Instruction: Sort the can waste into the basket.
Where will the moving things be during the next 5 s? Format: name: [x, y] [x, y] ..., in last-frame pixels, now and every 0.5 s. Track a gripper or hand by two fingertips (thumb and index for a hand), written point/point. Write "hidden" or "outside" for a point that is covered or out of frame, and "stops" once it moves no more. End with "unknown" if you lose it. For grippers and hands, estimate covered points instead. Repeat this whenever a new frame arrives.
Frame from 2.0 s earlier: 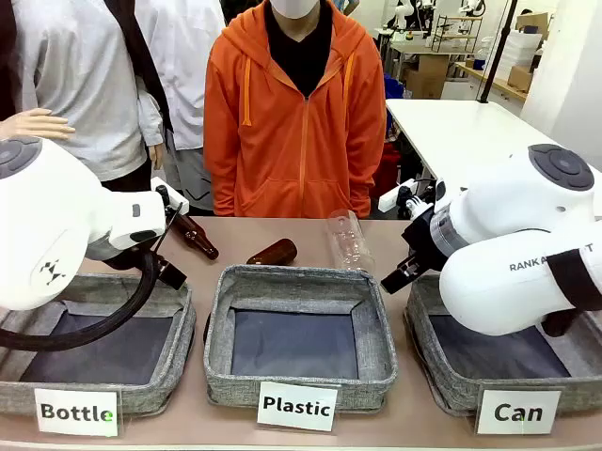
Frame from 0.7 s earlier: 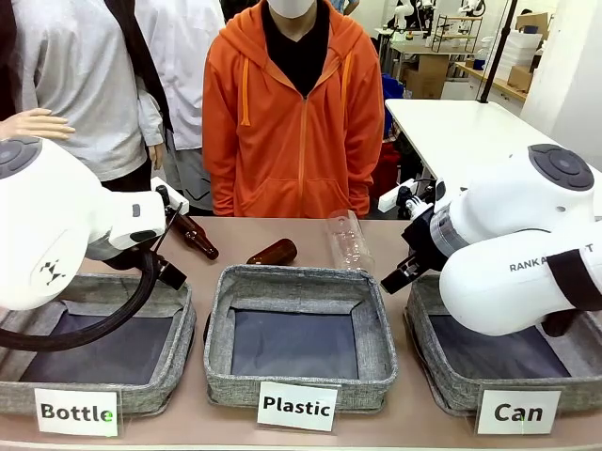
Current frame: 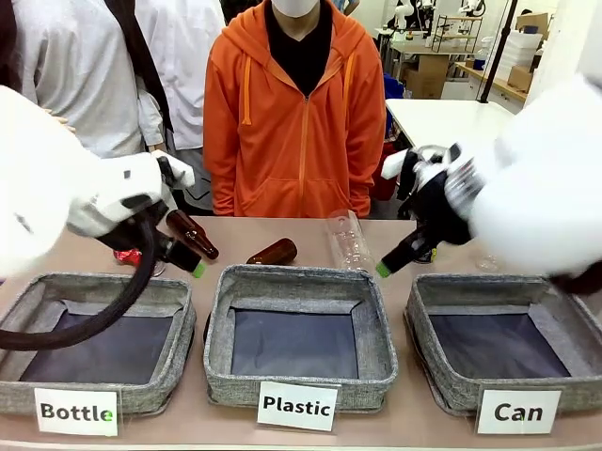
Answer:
large clear plastic bottle: [350, 248] [350, 248] [350, 248] [350, 248] [346, 252] [337, 262] [328, 271] [317, 288] [302, 315] [294, 332] [295, 336]
hand on the right: outside outside outside [346, 197]/[352, 210] [337, 182]/[341, 201] [330, 201]/[335, 218] [322, 220]/[328, 236] [317, 228]/[323, 241] [314, 219]/[319, 230] [312, 214]/[317, 223] outside
robot's left gripper: [199, 272]/[165, 255] [39, 226]/[46, 235] outside outside outside [35, 222]/[12, 250] [99, 250]/[56, 247] [116, 236]/[73, 233] [132, 234]/[106, 214] [112, 237]/[124, 208] [80, 245]/[114, 219]
robot's right gripper: [414, 249]/[382, 268] [534, 224]/[534, 191] outside outside stops

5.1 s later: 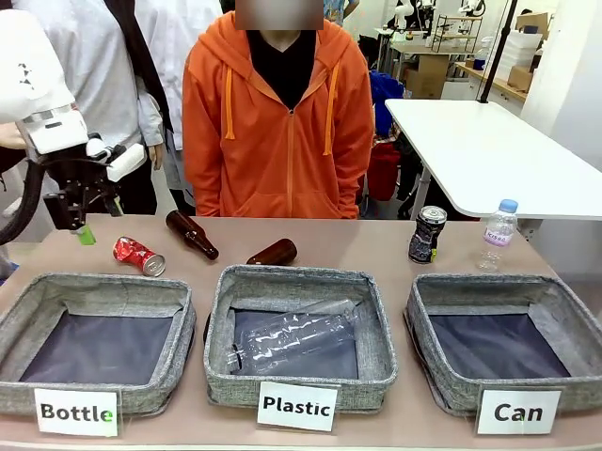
crushed red can: [138, 256] [138, 256] [138, 256] [138, 256] [138, 256] [135, 256] [122, 247] [63, 233] [23, 256] [93, 244] [163, 233]
small water bottle with blue cap: [498, 236] [498, 236] [498, 236] [498, 236] [498, 236] [496, 211] [471, 183] [361, 204] [278, 270] [270, 284] [262, 299]
hand on the right: outside outside outside [468, 190]/[468, 196] [486, 205]/[520, 205] [485, 191]/[524, 191] [455, 168]/[490, 171] [346, 180]/[369, 190] [281, 235]/[279, 256] outside outside
robot's left gripper: [86, 243]/[117, 217] [97, 242]/[129, 216] [119, 254]/[147, 229] [121, 274]/[149, 252] [137, 265]/[137, 264] [132, 265]/[135, 263] [125, 263]/[135, 255] [46, 242]/[58, 230] outside/[8, 265] [23, 273]/[38, 259] [138, 257]/[147, 242]

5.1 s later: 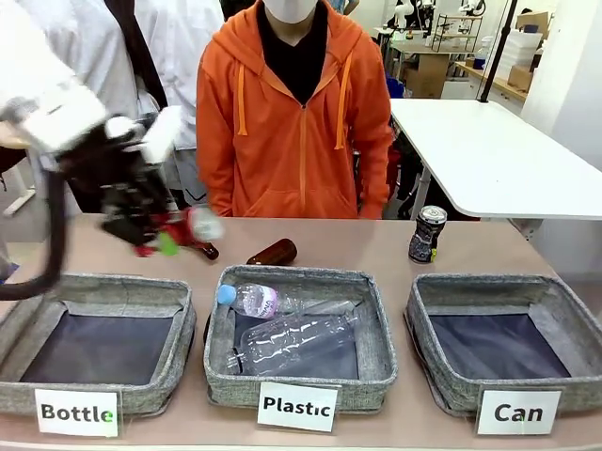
crushed red can: [177, 230] [451, 230] [507, 264] [504, 276] [503, 331] [502, 354] stops
brown glass bottle: [191, 233] [191, 233] [191, 233] [191, 233] [191, 233] [191, 233] [191, 227] [150, 210] [117, 276] [111, 313] [112, 338]
hand on the left: outside outside outside outside [248, 205]/[238, 214] [222, 214]/[208, 222] [202, 217]/[183, 230] [165, 210]/[139, 213] [134, 266]/[95, 281] [138, 265]/[108, 283] [150, 246]/[134, 264]
robot's left gripper: [166, 253]/[175, 238] [445, 255]/[443, 237] [506, 277]/[501, 261] [502, 292]/[497, 276] [506, 303]/[496, 261] [507, 302]/[497, 261] [515, 293]/[487, 257] [468, 233]/[427, 214] [451, 226]/[411, 209] [450, 236]/[410, 219] [441, 233]/[403, 216]

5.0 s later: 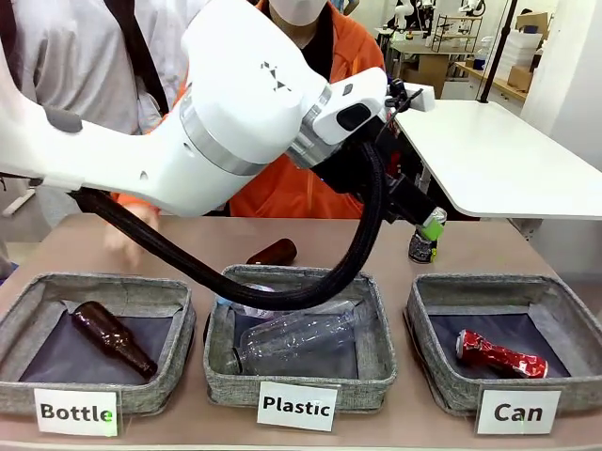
brown glass bottle: [267, 257] [267, 257] [267, 257] [267, 257] [267, 257] [267, 257] [267, 257] [254, 237] [210, 223] [151, 252] [131, 309]
hand on the left: [150, 246]/[134, 264] outside outside outside outside [264, 200]/[266, 210] [276, 239]/[279, 254] [271, 226]/[274, 243] [229, 212]/[231, 231] [167, 243]/[162, 267] [161, 282]/[144, 315]
robot's left gripper: [441, 233]/[403, 216] [319, 209]/[297, 202] [126, 188]/[122, 207] outside/[13, 248] outside/[35, 247] outside/[31, 247] outside/[32, 247] outside/[32, 247] outside/[32, 247] outside outside
robot's right gripper: outside outside outside [532, 264]/[550, 218] [532, 263]/[549, 217] [532, 263]/[550, 217] [550, 239]/[566, 206] [537, 215]/[534, 231] [534, 215]/[526, 236] [521, 228]/[512, 248] [481, 223]/[474, 241]

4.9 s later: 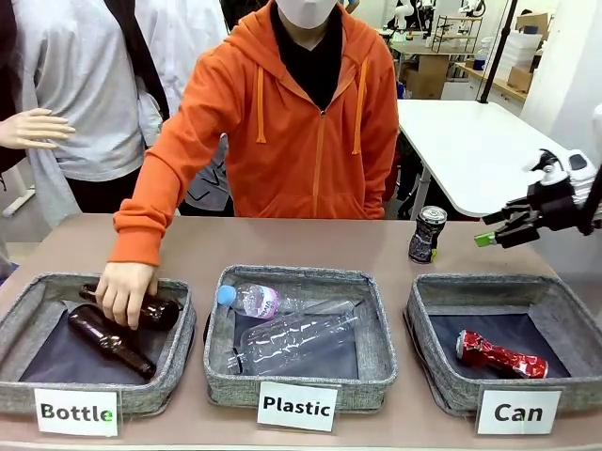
crushed black can: [427, 235] [427, 235] [427, 235] [427, 235] [427, 235] [429, 236] [432, 237] [468, 210] [511, 209] [561, 281] [561, 297]
brown glass bottle: [110, 340] [87, 353] [64, 366] stops
brown glass bottle: [133, 306] [126, 321] [119, 335] [110, 341] [101, 347] stops
hand on the left: [152, 293]/[134, 328] [196, 239]/[184, 261] [239, 184]/[234, 195] outside outside outside outside outside outside outside outside
robot's left gripper: outside outside outside outside/[38, 296] outside/[22, 294] stops
robot's right gripper: [488, 222]/[480, 240] [458, 232]/[454, 252] [450, 233]/[446, 252] [437, 231]/[434, 248] [425, 229]/[421, 244] [416, 236]/[416, 238] [416, 235]/[415, 239] [425, 209]/[425, 210] [489, 228]/[489, 229] [551, 315]/[552, 315] [540, 301]/[579, 329]

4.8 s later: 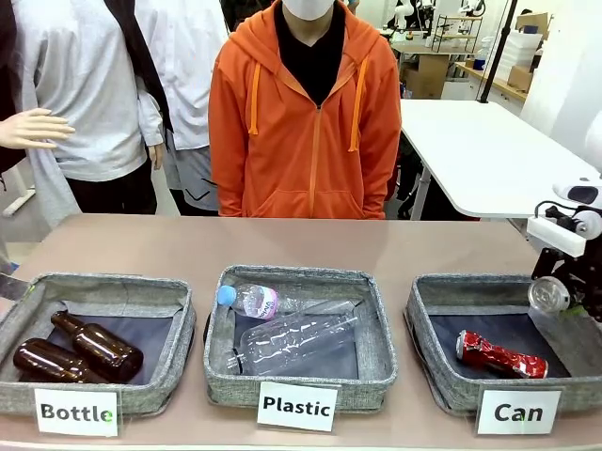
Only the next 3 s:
crushed black can: [568, 294] [551, 303] [534, 330] stops
robot's right gripper: [542, 304]/[577, 329] [534, 297]/[579, 330] [529, 290]/[574, 323] [498, 272]/[535, 302] [470, 207]/[491, 206] [463, 186]/[473, 157] [463, 189]/[474, 161]

